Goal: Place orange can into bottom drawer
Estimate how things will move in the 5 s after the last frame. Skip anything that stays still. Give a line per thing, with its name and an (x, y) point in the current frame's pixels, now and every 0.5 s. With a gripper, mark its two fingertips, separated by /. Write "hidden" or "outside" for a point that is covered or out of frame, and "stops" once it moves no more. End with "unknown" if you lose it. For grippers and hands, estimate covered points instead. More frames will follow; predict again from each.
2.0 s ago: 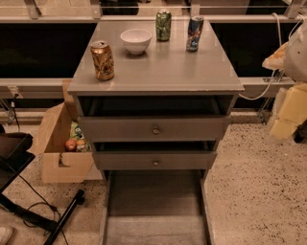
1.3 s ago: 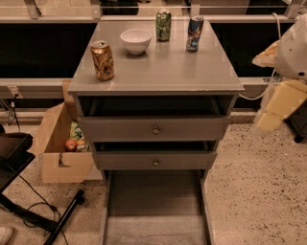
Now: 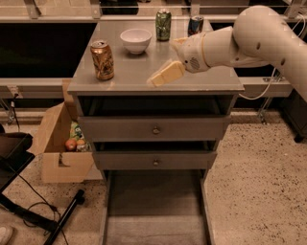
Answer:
orange can: (102, 60) (102, 60) (102, 60) (102, 60) (102, 60) (93, 61) (90, 59) (103, 56) (128, 80) (150, 112) (165, 141)
robot gripper: (149, 84)/(170, 43) (138, 84)/(158, 45) (115, 78)/(137, 42) (99, 74)/(120, 41) (86, 70)/(105, 44) (82, 63)/(92, 47) (79, 61)/(90, 45) (92, 59)/(104, 41) (117, 83)/(130, 64) (140, 116)/(153, 96) (155, 146)/(167, 128)

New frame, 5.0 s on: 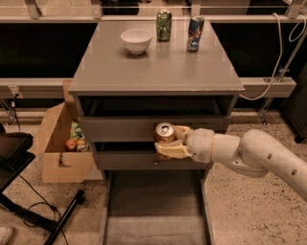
orange can: (165, 141) (163, 149) (157, 171) (153, 192) (148, 203) (142, 206) (131, 203) (130, 205) (128, 207) (126, 209) (125, 209)
robot gripper: (155, 146)/(167, 128) (154, 154)/(165, 135) (149, 177)/(158, 158) (146, 198)/(154, 180) (142, 209)/(149, 191) (135, 212)/(142, 194) (125, 209)/(129, 192) (123, 210)/(128, 194) (121, 212)/(127, 196) (120, 213)/(125, 198) (119, 213)/(125, 198)

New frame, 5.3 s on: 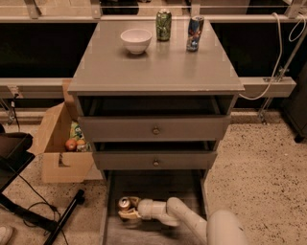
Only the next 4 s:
robot gripper: (118, 213)/(124, 198) (118, 219)/(126, 195) (120, 226)/(130, 190) (129, 224)/(138, 189) (141, 225)/(150, 189) (150, 227)/(159, 190) (147, 227)/(159, 188) (152, 227)/(163, 186) (156, 227)/(167, 185)

